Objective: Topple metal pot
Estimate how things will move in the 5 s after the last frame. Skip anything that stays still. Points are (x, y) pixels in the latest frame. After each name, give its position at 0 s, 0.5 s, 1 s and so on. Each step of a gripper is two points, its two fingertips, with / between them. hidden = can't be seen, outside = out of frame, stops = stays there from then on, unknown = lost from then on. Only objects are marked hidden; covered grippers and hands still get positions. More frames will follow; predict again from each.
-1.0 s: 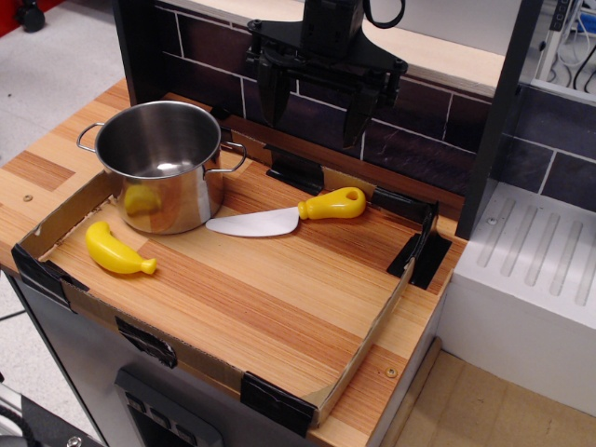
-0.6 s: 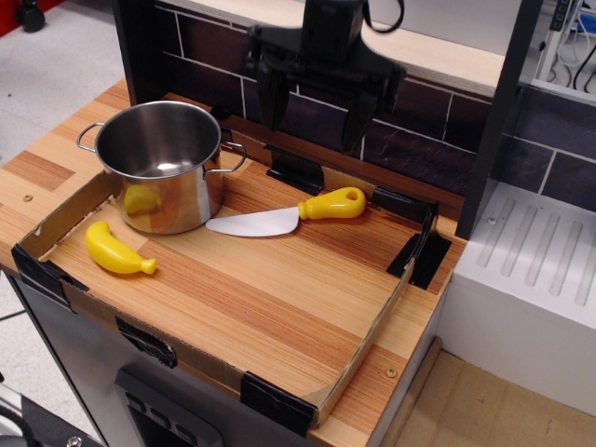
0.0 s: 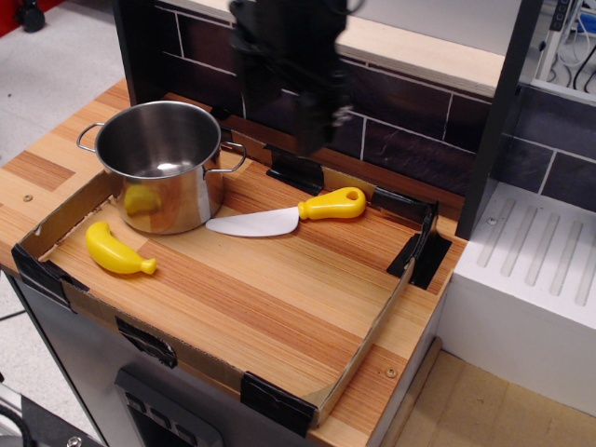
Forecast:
metal pot: (163, 168) (163, 168) (163, 168) (163, 168) (163, 168) (165, 165) (170, 150) (166, 124) (154, 129) (169, 138) (185, 146)
black robot gripper: (255, 116)/(307, 155) (213, 125)/(217, 167) (169, 133)/(157, 175) (147, 150)/(134, 193) (143, 168)/(127, 214) (152, 168)/(143, 196) (160, 153)/(156, 163) (157, 104)/(156, 110) (143, 95)/(142, 100) (161, 99)/(159, 104) (178, 102)/(176, 108)

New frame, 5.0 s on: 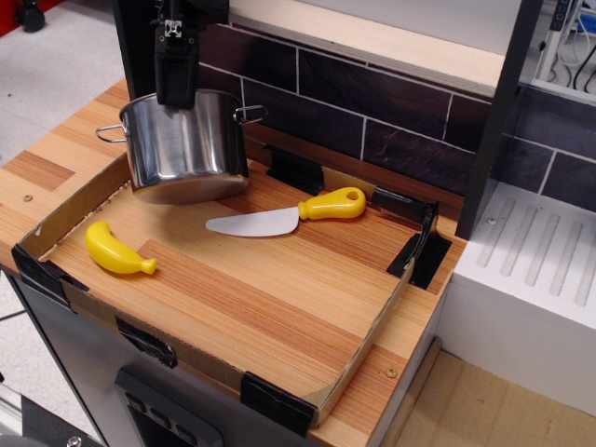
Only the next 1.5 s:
metal pot: (185, 146) (185, 139) (182, 133) (183, 132)
black robot gripper: (178, 102)/(176, 108) (183, 95)/(178, 117) (175, 85)/(165, 117) (183, 72)/(175, 103)

